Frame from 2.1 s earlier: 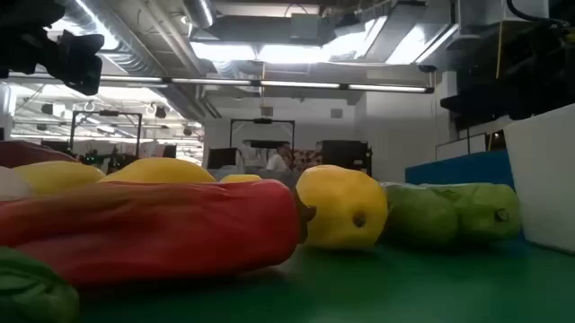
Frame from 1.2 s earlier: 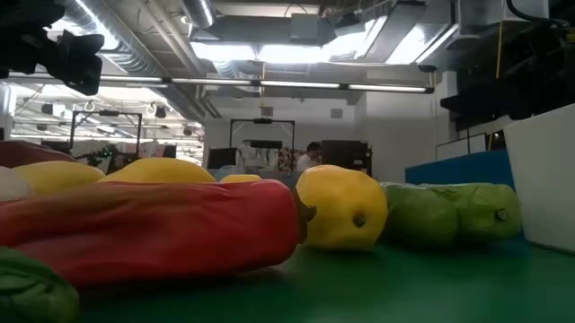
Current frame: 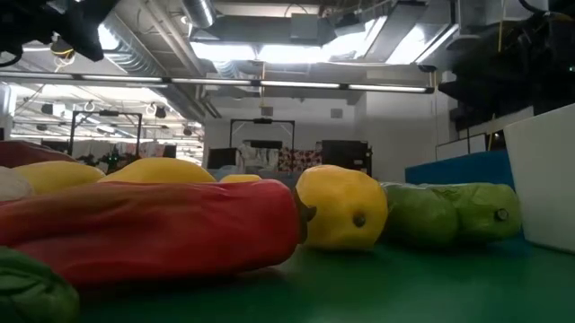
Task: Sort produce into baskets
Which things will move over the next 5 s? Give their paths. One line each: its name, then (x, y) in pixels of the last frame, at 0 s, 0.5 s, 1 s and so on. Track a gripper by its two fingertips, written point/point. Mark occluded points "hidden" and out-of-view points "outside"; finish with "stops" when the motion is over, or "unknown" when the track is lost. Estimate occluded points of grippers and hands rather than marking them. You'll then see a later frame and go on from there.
red and yellow mango: (23, 168) (23, 168) (23, 168) (23, 168) (23, 168) (23, 168) (23, 168) (23, 168) (26, 168) (36, 168) (60, 157)
robot's left gripper: outside (137, 8)/outside outside (100, 85)/(90, 67) (30, 107)/(13, 94) outside outside outside outside outside (18, 157)/(18, 157)
robot's right gripper: (454, 63)/(441, 82) outside/(439, 17) outside/(361, 19) (350, 41)/(336, 59) (338, 45)/(325, 61) (335, 49)/(323, 62) (335, 49)/(323, 62) (336, 49)/(324, 63) (338, 51)/(326, 64) (337, 50)/(325, 63) (323, 38)/(313, 52)

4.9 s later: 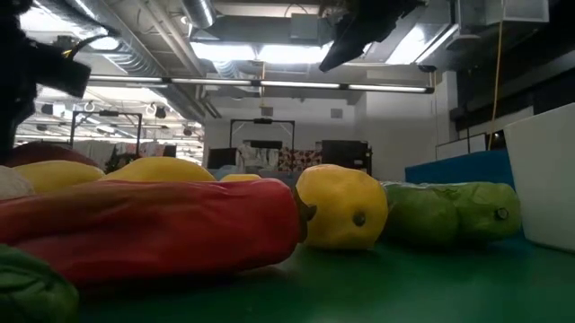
red and yellow mango: (45, 169) (119, 109) (201, 73) (232, 67) (238, 88) (246, 82) (252, 78) (252, 82) (261, 90) (283, 104) (382, 110)
robot's left gripper: (0, 172)/(0, 172) (83, 103)/(83, 103) (172, 82)/(172, 81) (203, 78)/(203, 78) (208, 96)/(208, 96) (218, 89)/(218, 89) (224, 83)/(224, 83) (225, 82)/(225, 82) (225, 81)/(227, 80) (209, 94)/(206, 90) (199, 102)/(197, 98)
robot's right gripper: (332, 46)/(321, 60) (305, 22)/(296, 31) (286, 7)/(284, 14) (273, 27)/(273, 26) (253, 50)/(253, 45) (249, 60)/(250, 60) (250, 64)/(249, 66) (250, 68)/(249, 69) (251, 69)/(250, 70) (272, 85)/(267, 85) (400, 98)/(381, 112)

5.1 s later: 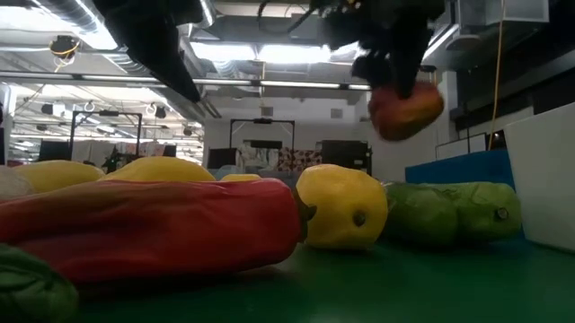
red and yellow mango: (405, 110) (497, 13) hidden hidden hidden hidden hidden hidden hidden hidden hidden
robot's left gripper: (198, 102)/(197, 98) (201, 100)/(200, 95) (208, 95)/(209, 89) (208, 95)/(208, 89) (207, 96)/(208, 89) (214, 82)/(203, 69) (102, 70)/(48, 30) outside outside outside outside
robot's right gripper: (408, 84)/(390, 101) outside/(500, 7) outside outside outside outside outside/(514, 42) (528, 3)/(496, 47) (523, 4)/(493, 46) stops

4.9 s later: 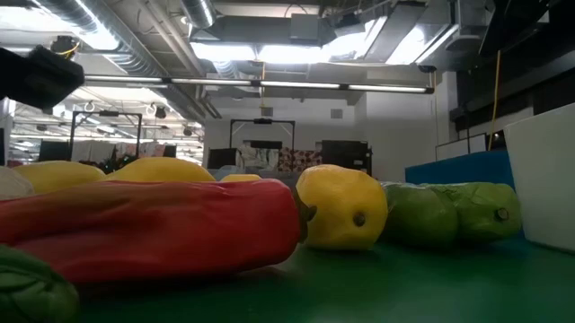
yellow oval fruit: (56, 182) (56, 182) (56, 182) (60, 182) (83, 183) (92, 183) stops
robot's left gripper: outside outside outside (21, 163)/outside (225, 13)/outside outside outside outside outside outside outside
robot's right gripper: (523, 3)/(493, 46) outside/(497, 46) outside/(497, 46) (480, 7)/(464, 38) outside outside outside outside outside outside outside

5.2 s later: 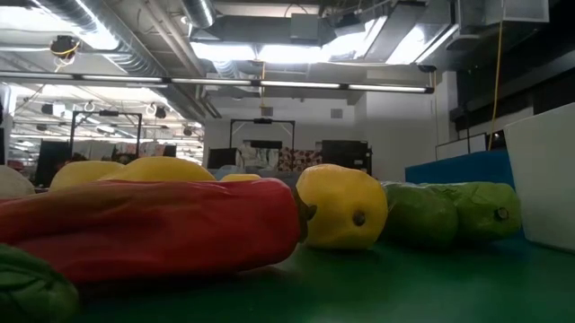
robot's left gripper: outside outside outside outside outside outside (246, 1)/outside (242, 8)/outside (235, 20)/outside (175, 76)/(127, 57) (143, 163)/(57, 168)
robot's right gripper: outside outside outside outside outside (379, 3)/(374, 22) outside outside outside outside outside

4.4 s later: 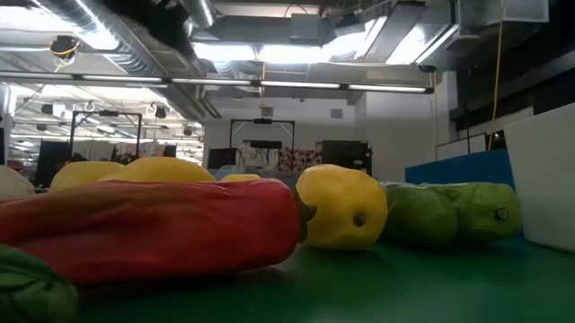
robot's left gripper: (190, 63)/(154, 42) (146, 149)/(62, 150) (134, 216)/(44, 226) (118, 218)/(64, 224) (152, 182)/(129, 186) (258, 28)/(252, 28) outside outside outside outside outside

